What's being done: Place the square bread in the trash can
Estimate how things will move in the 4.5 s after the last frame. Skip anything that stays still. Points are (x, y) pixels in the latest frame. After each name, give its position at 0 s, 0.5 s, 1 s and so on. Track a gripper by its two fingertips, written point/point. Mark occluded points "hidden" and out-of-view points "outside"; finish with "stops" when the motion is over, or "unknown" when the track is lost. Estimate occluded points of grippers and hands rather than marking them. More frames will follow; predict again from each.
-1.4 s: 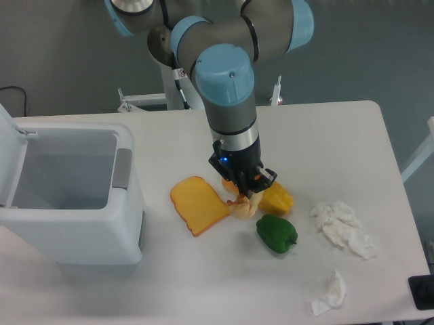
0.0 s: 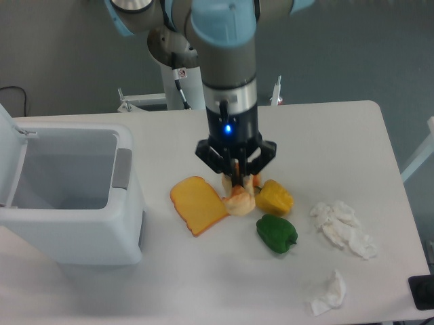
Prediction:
pale curled croissant: (239, 195) (206, 167) (132, 159) (87, 162) (69, 162) (76, 161) (79, 164) (82, 168) (85, 170) (88, 190)
gripper: (247, 190)/(240, 190) (209, 160)/(201, 161) (140, 150)/(131, 150) (84, 151)/(72, 149) (77, 155)/(54, 150) (87, 154)/(42, 144) (89, 158)/(43, 147) (89, 162)/(42, 151) (92, 163)/(42, 150) (94, 161)/(41, 148)

